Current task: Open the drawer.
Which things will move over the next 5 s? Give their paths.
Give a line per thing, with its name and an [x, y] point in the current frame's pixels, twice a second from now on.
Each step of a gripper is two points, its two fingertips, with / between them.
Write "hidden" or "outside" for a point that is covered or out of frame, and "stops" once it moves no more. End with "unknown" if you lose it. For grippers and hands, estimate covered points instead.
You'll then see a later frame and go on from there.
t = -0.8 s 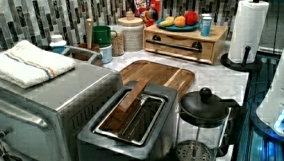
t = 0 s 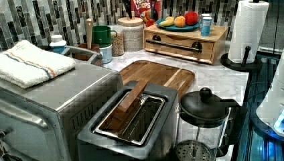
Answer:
wooden drawer with black handle: [179, 46] [179, 46] [179, 46] [179, 46] [179, 46] [179, 46] [179, 46] [179, 46] [179, 46] [179, 46] [175, 50]
robot gripper: [131, 19]/[150, 13] [138, 26]/[155, 19] [155, 29]/[165, 21] [157, 28]/[165, 21] [158, 30]/[167, 23] [160, 41]/[168, 32] [165, 52]/[172, 42] [167, 59]/[174, 49] [165, 58]/[174, 49] [162, 58]/[173, 50] [151, 64]/[164, 56]

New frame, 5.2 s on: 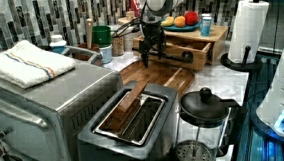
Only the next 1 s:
wooden drawer with black handle: [173, 52] [166, 56] [166, 56]
robot gripper: [146, 68]/[160, 59] [138, 77]/[150, 67] [138, 76]/[151, 66]

